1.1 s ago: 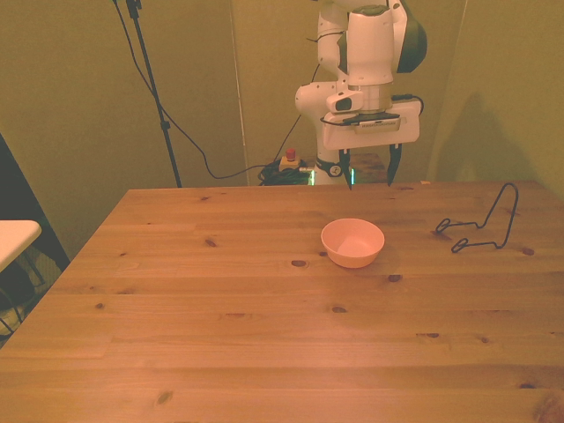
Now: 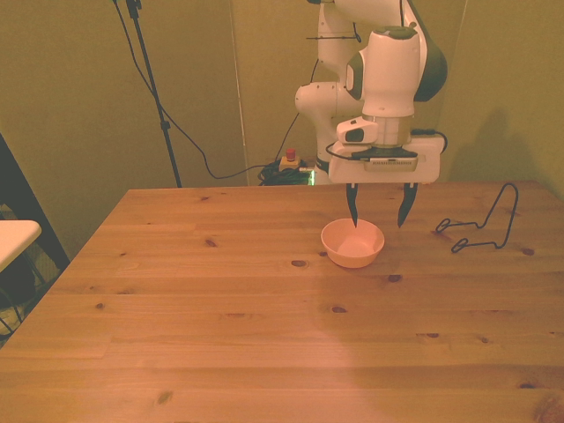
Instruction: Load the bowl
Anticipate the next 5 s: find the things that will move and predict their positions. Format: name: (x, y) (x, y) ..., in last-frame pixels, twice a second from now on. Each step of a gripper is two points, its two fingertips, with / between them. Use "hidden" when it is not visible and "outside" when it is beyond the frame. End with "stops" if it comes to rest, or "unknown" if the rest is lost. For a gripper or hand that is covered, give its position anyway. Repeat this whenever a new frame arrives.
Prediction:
pink plastic bowl: (352, 243) (352, 243) (352, 243) (357, 244) (364, 245) (412, 205) (437, 194) (461, 190) (472, 194) (479, 200) (484, 203)
robot gripper: (356, 227)/(399, 227) (360, 250)/(404, 251) (367, 255)/(399, 256) (378, 250)/(396, 251) (392, 242)/(397, 243) (438, 197)/(442, 197) (462, 181)/(466, 180) (482, 174)/(485, 171) (490, 175)/(494, 173) (494, 179)/(498, 177) (497, 182)/(501, 179)

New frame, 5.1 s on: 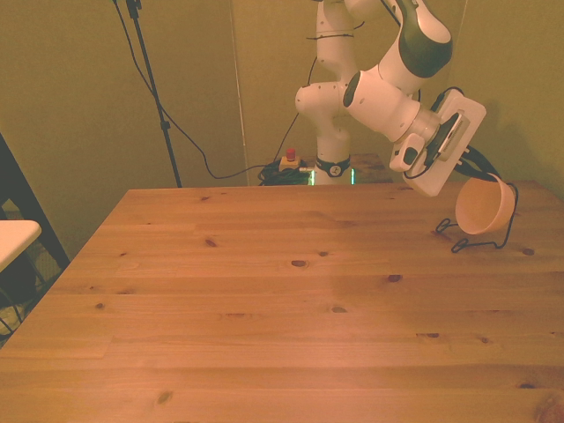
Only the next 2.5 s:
robot gripper: (498, 182)/(501, 180) (499, 189)/(502, 187) (496, 193)/(500, 190) (464, 185)/(477, 175) (432, 177)/(454, 160) (400, 169)/(432, 145)

